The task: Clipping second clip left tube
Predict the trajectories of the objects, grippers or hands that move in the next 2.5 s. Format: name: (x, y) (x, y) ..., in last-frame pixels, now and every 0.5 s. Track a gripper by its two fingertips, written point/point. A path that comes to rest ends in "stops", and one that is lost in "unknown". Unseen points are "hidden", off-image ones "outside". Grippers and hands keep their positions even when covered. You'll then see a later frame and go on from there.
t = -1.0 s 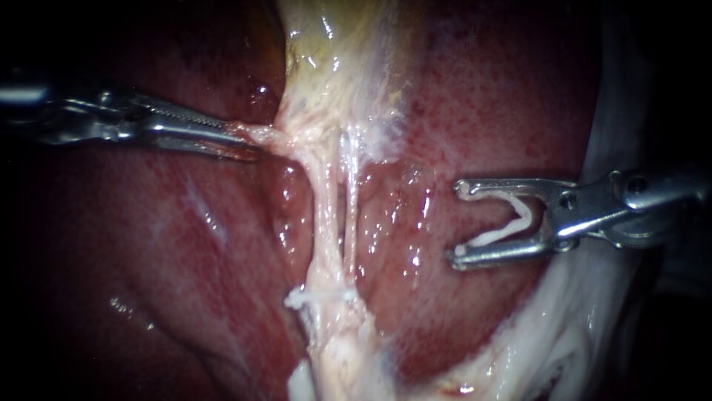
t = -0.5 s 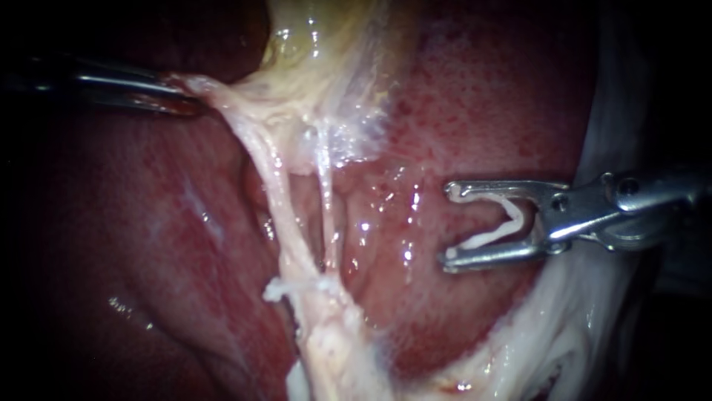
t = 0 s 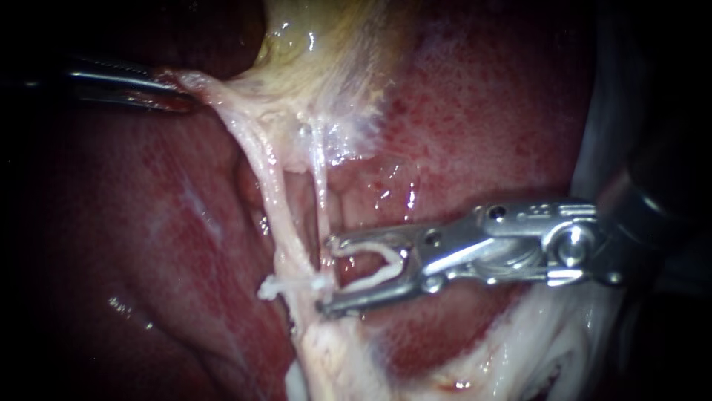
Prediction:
white surgical clip: (363, 268) (335, 272) (309, 276) (283, 291) (274, 296) (276, 292)
right gripper: (329, 244)/(318, 307) (304, 254)/(295, 307) (281, 260)/(270, 306) (246, 274)/(243, 325) (236, 295)/(234, 314) (237, 290)/(237, 307)

